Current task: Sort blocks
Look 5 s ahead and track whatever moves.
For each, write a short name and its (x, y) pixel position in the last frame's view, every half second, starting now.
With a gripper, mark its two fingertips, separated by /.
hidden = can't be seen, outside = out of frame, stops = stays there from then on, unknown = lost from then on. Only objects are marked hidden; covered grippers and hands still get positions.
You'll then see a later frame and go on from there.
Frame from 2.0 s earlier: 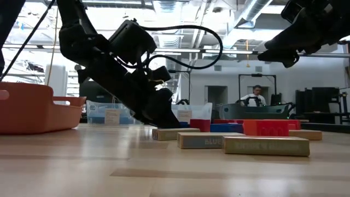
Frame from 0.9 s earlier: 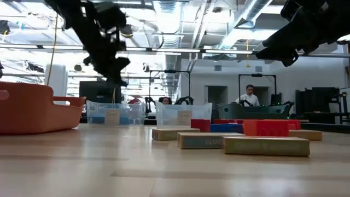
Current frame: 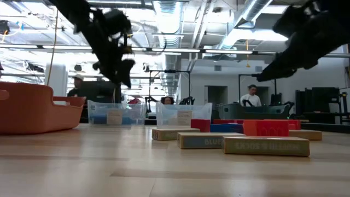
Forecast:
dark red block: (221, 124) (221, 124) (221, 124) (222, 119) (224, 98) (237, 103) hidden hidden hidden hidden hidden
robot's left gripper: (120, 85)/(129, 88) (132, 72)/(138, 72) (126, 68)/(132, 70) (120, 64)/(125, 65) (117, 51)/(123, 50) (117, 52)/(122, 52) (114, 54)/(119, 55) stops
robot's right gripper: (261, 74)/(256, 80) (226, 108)/(226, 105) (225, 128)/(227, 125) (225, 120)/(225, 120) (222, 79)/(223, 79) (240, 95)/(242, 95) (245, 113)/(248, 112) (242, 91)/(246, 90) (248, 97)/(247, 97) (243, 121)/(240, 119) (242, 126)/(240, 123)

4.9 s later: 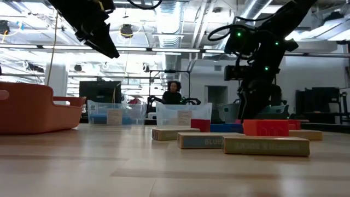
dark red block: (244, 124) (246, 109) (248, 95) (249, 86) hidden hidden hidden hidden hidden hidden hidden
dark red block: (200, 125) (200, 125) (200, 125) (200, 125) (200, 125) (200, 125) (200, 125) (200, 125) (215, 112) (238, 91) (254, 113)
robot's left gripper: (114, 56)/(118, 56) (114, 56)/(118, 56) (111, 59)/(115, 59) (111, 58)/(116, 58) (111, 58)/(116, 58) (115, 56)/(120, 55) (111, 50)/(115, 48) (102, 57)/(106, 56) stops
robot's right gripper: (241, 124)/(239, 121) (242, 135)/(239, 132) (226, 82)/(228, 80) (240, 101)/(244, 100) (234, 99)/(242, 98) (220, 82)/(214, 83) (212, 114)/(198, 109) (212, 132)/(195, 125) (221, 126)/(213, 122) (235, 93)/(236, 91) (251, 117)/(256, 114)

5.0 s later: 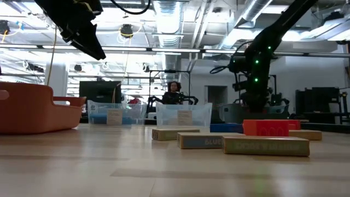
red toy brick: (285, 126) (285, 126) (285, 126) (285, 126) (265, 108) (237, 77) (206, 33) (180, 7) (165, 7) hidden hidden
plain wooden block: (298, 135) (298, 135) (298, 135) (305, 136) stops
robot's left gripper: (101, 58)/(105, 57) (100, 58)/(105, 57) (107, 54)/(112, 51) (108, 53)/(113, 51) (108, 53)/(113, 51) (135, 62)/(140, 62) (176, 48)/(181, 41) (185, 31)/(188, 21) (185, 29)/(186, 26) (83, 63)/(83, 59) (49, 79)/(51, 78)
robot's right gripper: (251, 117)/(256, 114) (244, 88)/(249, 86) (270, 109)/(273, 109) (272, 129)/(273, 125) (264, 114)/(264, 113) (208, 64)/(209, 66) (189, 15)/(190, 19) (177, 1)/(178, 6) (174, 5)/(176, 12) (228, 42)/(226, 50) (253, 90)/(250, 90)

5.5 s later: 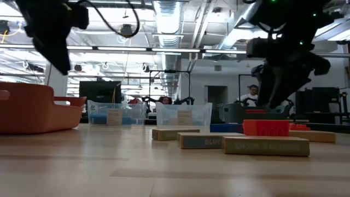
dark red cylinder block: hidden hidden (248, 117) (252, 92) hidden hidden hidden hidden hidden hidden hidden
red toy brick: (283, 127) (283, 127) (283, 127) (283, 127) (283, 127) (283, 127) (283, 127) (282, 127) (262, 110) (220, 73) (190, 35)
robot's left gripper: (68, 73)/(70, 69) (75, 71)/(77, 67) (78, 70)/(79, 67) (77, 76)/(79, 74) (88, 71)/(90, 67) (95, 77)/(96, 73) (104, 74)/(104, 70) (102, 73)/(102, 68) (103, 73)/(102, 69) (102, 65)/(103, 62) (138, 50)/(143, 46)
robot's right gripper: (269, 107)/(258, 105) (267, 132)/(250, 126) (255, 123)/(248, 119) (249, 97)/(252, 94) (242, 106)/(245, 102) (268, 104)/(268, 104) (274, 119)/(274, 117) (276, 129)/(275, 127) (261, 114)/(261, 114) (222, 73)/(222, 75) (187, 23)/(185, 31)

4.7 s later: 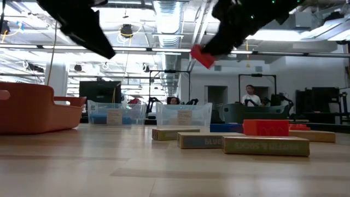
red toy brick: (202, 56) (182, 21) (173, 5) (172, 1) (146, 12) (86, 44) (49, 101) hidden hidden hidden hidden
printed wooden block: (176, 134) (176, 134) (176, 134) (176, 134) (176, 134) (176, 134) (176, 134) (176, 134) (176, 134) (176, 134) (180, 101)
robot's left gripper: (112, 57)/(116, 54) (150, 38)/(154, 31) (160, 30)/(164, 21) (181, 8)/outside (183, 9)/(186, 5) (78, 65)/(79, 61) (35, 82)/(41, 80) (96, 59)/(103, 52) (96, 56)/(102, 48) (90, 59)/(96, 52) (93, 57)/(98, 51)
robot's right gripper: (202, 51)/(201, 56) (179, 15)/(177, 23) outside outside outside (226, 21)/(220, 32) (243, 56)/(236, 65) (219, 76)/(205, 79) (179, 112)/(168, 112) (172, 139)/(165, 135) (174, 104)/(173, 103)

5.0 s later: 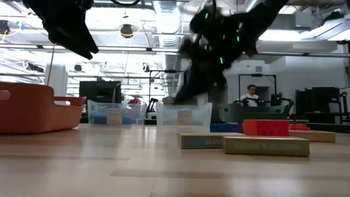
red toy brick: (266, 129) (266, 129) (266, 129) (266, 129) (264, 128) (261, 128) (254, 119) (236, 77) (203, 48) (173, 34) (164, 35)
printed wooden block: (180, 101) (177, 96) (178, 113) (180, 120) stops
long blue block: (230, 129) (230, 129) (230, 129) (230, 129) (230, 129) (229, 129) (227, 129) (221, 129) stops
robot's left gripper: (93, 57)/(98, 51) (98, 57)/(103, 54) (96, 58)/(100, 57) (96, 57)/(101, 56) (98, 56)/(103, 55) (98, 56)/(104, 54) (98, 56)/(103, 54) (97, 58)/(102, 55) (125, 58)/(131, 57) (160, 66)/(165, 62) (165, 59)/(170, 53)
robot's right gripper: (174, 104)/(173, 103) (171, 93)/(172, 93) (172, 107)/(177, 106) (174, 94)/(176, 95) (196, 90)/(190, 94) (260, 115)/(234, 116) (257, 137)/(243, 133) (233, 80)/(227, 81) (200, 49)/(198, 51) (170, 36)/(169, 38) (161, 35)/(160, 37)

